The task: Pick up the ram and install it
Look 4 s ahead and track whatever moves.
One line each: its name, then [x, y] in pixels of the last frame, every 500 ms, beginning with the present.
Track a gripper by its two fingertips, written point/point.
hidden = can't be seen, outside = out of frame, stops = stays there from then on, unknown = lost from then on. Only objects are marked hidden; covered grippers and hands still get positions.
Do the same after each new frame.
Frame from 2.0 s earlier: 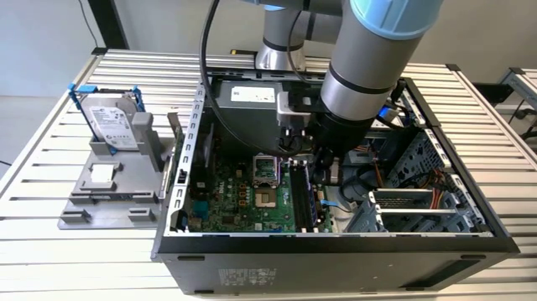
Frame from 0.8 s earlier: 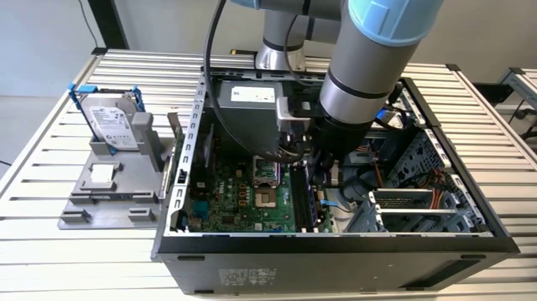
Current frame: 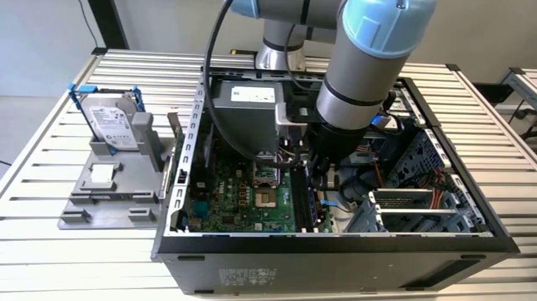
gripper: [312, 184]/[312, 184] [314, 186]/[314, 186] [315, 189]/[315, 189] [315, 189]/[315, 189] [315, 187]/[315, 187] [318, 181]/[318, 181] [319, 176]/[319, 176] [322, 168]/[322, 168] [325, 161]/[325, 161]

